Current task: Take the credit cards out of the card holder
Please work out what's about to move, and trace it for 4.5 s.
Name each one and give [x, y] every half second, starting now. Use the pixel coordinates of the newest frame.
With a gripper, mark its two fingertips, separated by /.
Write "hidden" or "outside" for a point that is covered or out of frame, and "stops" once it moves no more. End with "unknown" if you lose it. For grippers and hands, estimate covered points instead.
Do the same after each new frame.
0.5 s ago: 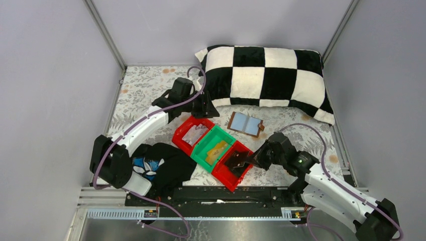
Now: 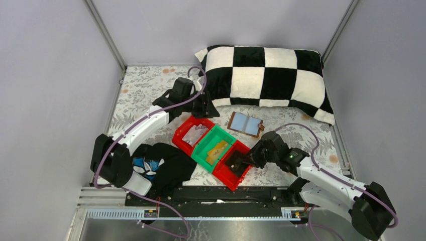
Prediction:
robot's left gripper: [213, 116]/[220, 115] [218, 112]/[224, 111] [235, 115]/[240, 114] [235, 123]/[241, 121] [234, 126]/[240, 124] [234, 126]/[240, 125] [235, 127]/[241, 126] [236, 126]/[242, 125] [233, 104]/[240, 105] [205, 101]/[213, 102]
robot's right gripper: [240, 157]/[242, 160] [243, 123]/[252, 129] [250, 126]/[259, 129] [250, 125]/[259, 130] [252, 127]/[252, 127] [248, 122]/[248, 122] [247, 120]/[247, 120] [253, 119]/[262, 125] [267, 104]/[284, 111] [287, 98]/[306, 108]

